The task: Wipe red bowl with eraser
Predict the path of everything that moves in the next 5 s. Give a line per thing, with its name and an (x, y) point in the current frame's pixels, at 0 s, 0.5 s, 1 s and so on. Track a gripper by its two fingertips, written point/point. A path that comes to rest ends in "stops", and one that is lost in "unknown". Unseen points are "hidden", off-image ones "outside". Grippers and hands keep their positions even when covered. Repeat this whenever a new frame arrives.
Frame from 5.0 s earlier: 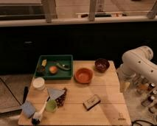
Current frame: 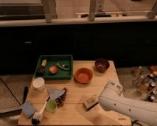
robot's right gripper: (106, 113)/(100, 104) (108, 118)/(95, 101) (107, 118)/(94, 101) (106, 118)/(92, 101) (104, 117)/(91, 101) (103, 117)/(91, 101) (104, 116)/(91, 101) (104, 115)/(91, 101) (103, 115)/(91, 100) (103, 114)/(90, 100) (102, 113)/(89, 99)

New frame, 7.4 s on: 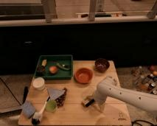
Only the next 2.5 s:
rectangular board eraser: (90, 100) (92, 103) (93, 105) (93, 105) (93, 106) (94, 106)
robot's right gripper: (100, 112)/(87, 99) (102, 113)/(89, 99) (102, 112)/(89, 99) (100, 112)/(89, 100) (95, 109)/(91, 104) (94, 105)/(93, 105)

